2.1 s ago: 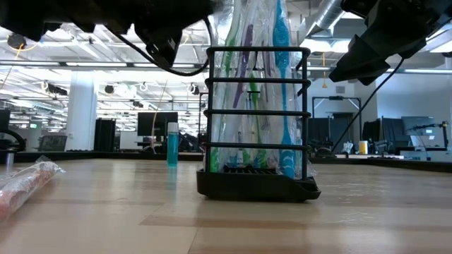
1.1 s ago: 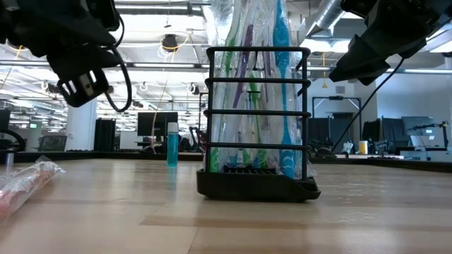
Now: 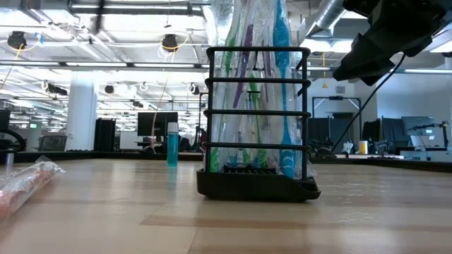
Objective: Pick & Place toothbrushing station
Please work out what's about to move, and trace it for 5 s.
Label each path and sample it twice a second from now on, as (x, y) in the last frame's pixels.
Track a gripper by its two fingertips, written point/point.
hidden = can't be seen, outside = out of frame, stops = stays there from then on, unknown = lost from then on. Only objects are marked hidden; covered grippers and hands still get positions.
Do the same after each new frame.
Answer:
orange toothbrush in plastic wrapper: (20, 190) (20, 190) (20, 190) (21, 190) (25, 190) (30, 189) (35, 188) (39, 187) (44, 186) (51, 175) (61, 148)
robot's left gripper: outside (39, 85)/(45, 74) (25, 120)/(40, 93) (5, 166)/(24, 139) (28, 183)/(51, 160) (50, 181)/(74, 163) (66, 179)/(90, 162) (74, 177)/(93, 163) (76, 181)/(97, 168) (92, 179)/(99, 174) (115, 158)/(115, 158)

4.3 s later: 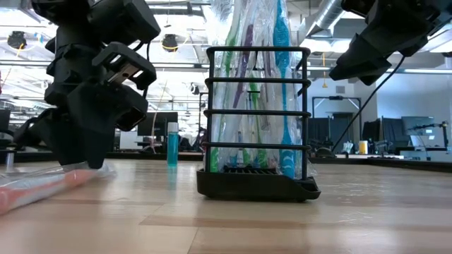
orange toothbrush in plastic wrapper: (47, 186) (57, 159) (70, 130) (102, 97) (151, 73) (184, 37) (198, 4) (209, 4) (222, 10) (227, 14) (228, 17)
robot's left gripper: (81, 185)/(96, 175) (109, 172)/(109, 172) (137, 114)/(137, 114) (157, 78)/(157, 78) (182, 46)/(182, 46) (204, 0)/(204, 0) outside outside outside outside outside
robot's right gripper: (338, 68)/(332, 78) (337, 68)/(331, 78) (337, 70)/(331, 79) (337, 69)/(331, 79) (336, 69)/(331, 79) (330, 71)/(326, 79) (323, 74)/(320, 82) stops

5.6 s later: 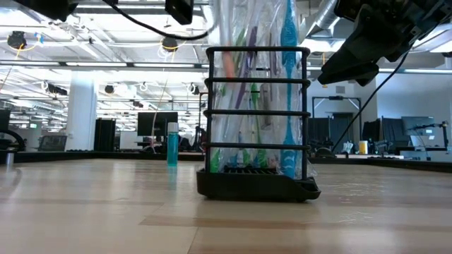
orange toothbrush in plastic wrapper: (227, 25) (230, 54) (231, 71) (232, 80) stops
robot's left gripper: outside outside outside (231, 1)/outside outside outside outside outside outside outside outside
robot's right gripper: (323, 74)/(320, 82) (323, 74)/(320, 82) (323, 74)/(320, 82) (323, 74)/(320, 82) (315, 75)/(314, 81) (300, 89)/(303, 92) (301, 108)/(307, 109) (300, 118)/(306, 119) (296, 120)/(306, 122) (297, 121)/(309, 123) (290, 138)/(301, 140)

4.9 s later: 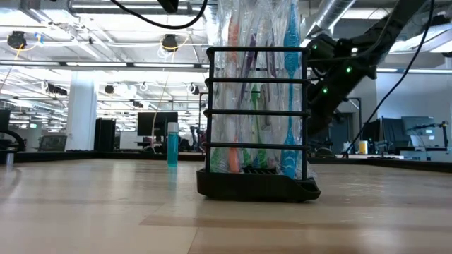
small teal mouthwash bottle: hidden hidden hidden hidden hidden (310, 99) (310, 79) (305, 55) (281, 50) (259, 49) (252, 47)
robot's right gripper: (289, 135)/(300, 137) (286, 135)/(296, 137) (288, 136)/(293, 137) (288, 134)/(292, 135) (294, 107)/(297, 110) (298, 87)/(299, 91) (304, 66)/(303, 72) (301, 39)/(299, 47) (277, 26)/(274, 35) (262, 17)/(259, 27) (258, 17)/(255, 27)

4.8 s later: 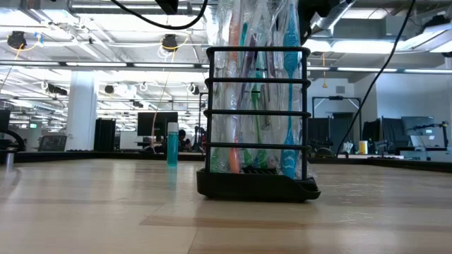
small teal mouthwash bottle: (252, 47) (251, 52) (250, 61) (251, 75) (251, 88) (250, 97) (248, 115) (248, 128) (248, 132) stops
robot's left gripper: outside outside outside outside outside outside outside outside outside outside (213, 6)/outside
robot's right gripper: (258, 18)/(255, 28) (254, 21)/(252, 30) (246, 36)/(244, 45) (245, 34)/(243, 43) (238, 59)/(236, 67) (237, 65)/(235, 73) (231, 84)/(229, 91) (230, 80)/(228, 91) (233, 59)/(230, 71) (244, 47)/(241, 59) (273, 13)/(268, 27)

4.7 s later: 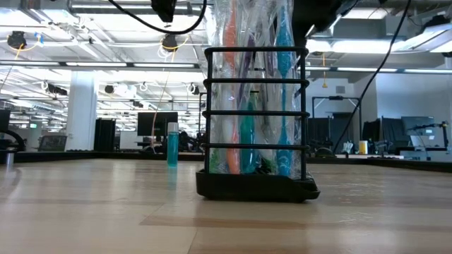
robot's left gripper: outside (206, 25)/(210, 18) (202, 59)/(209, 57) (196, 88)/(204, 86) (192, 101)/(199, 100) (183, 112)/(190, 112) (179, 119)/(186, 118) (176, 121)/(183, 121) (173, 124)/(180, 124) (173, 130)/(180, 129) (172, 131)/(176, 131)
robot's right gripper: (256, 35)/(252, 47) (282, 13)/(276, 27) (291, 25)/(285, 38) (294, 35)/(288, 46) (297, 56)/(292, 65) (303, 68)/(299, 75) (302, 68)/(298, 75) (300, 66)/(296, 73) (298, 64)/(294, 71) stops

